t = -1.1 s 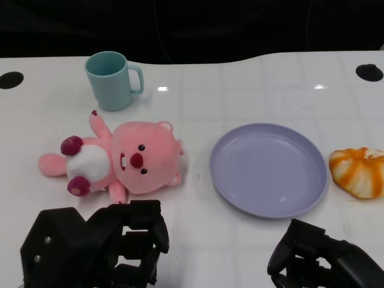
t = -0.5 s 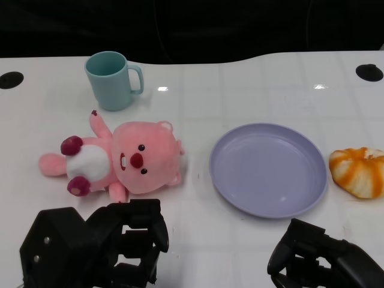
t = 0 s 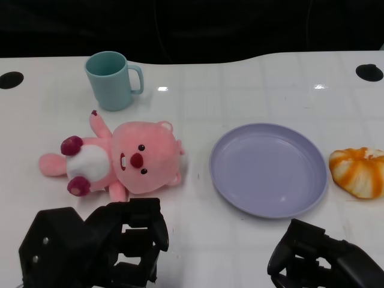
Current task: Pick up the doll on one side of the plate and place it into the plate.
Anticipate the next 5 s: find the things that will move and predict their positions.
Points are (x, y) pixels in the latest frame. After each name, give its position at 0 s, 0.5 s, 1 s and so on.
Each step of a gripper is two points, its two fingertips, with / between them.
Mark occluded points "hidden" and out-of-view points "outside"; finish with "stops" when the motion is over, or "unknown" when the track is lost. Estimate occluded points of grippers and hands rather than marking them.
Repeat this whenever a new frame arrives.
pink plush doll: (117, 158) (117, 158) (117, 158) (117, 158) (117, 158) (117, 158) (117, 156) (113, 153) (112, 155) (113, 157) (137, 138)
left gripper: (157, 245)/(165, 250) (161, 235)/(175, 219) (156, 212)/(163, 160) (123, 185)/(127, 109) (117, 185)/(121, 114) (111, 185)/(114, 119) (106, 182)/(109, 125) (102, 179)/(102, 136) (105, 180)/(103, 139) (108, 181)/(103, 136) (130, 162)/(127, 114)

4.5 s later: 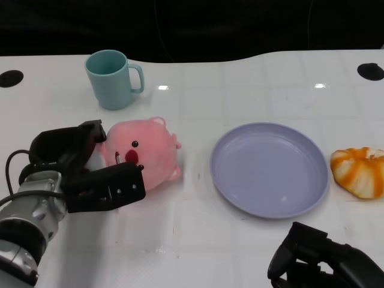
pink plush doll: (113, 157) (137, 138) (165, 124) (211, 130) (258, 136) (275, 157) (272, 162) stops
left gripper: (108, 181)/(103, 136) (130, 162)/(127, 114) (156, 148)/(154, 98) (199, 154)/(200, 103) (241, 160)/(246, 108) (253, 161)/(264, 115) (253, 153)/(266, 98) (240, 148)/(258, 85) (221, 156)/(243, 105) (201, 166)/(228, 134) (168, 193)/(196, 190)
right gripper: (274, 280)/(270, 277) (273, 280)/(270, 277) (272, 281)/(269, 277) (267, 284)/(263, 281) (261, 287)/(257, 284) (260, 287)/(256, 285) (261, 287)/(257, 285) (265, 284)/(262, 281) (267, 283)/(264, 280) stops

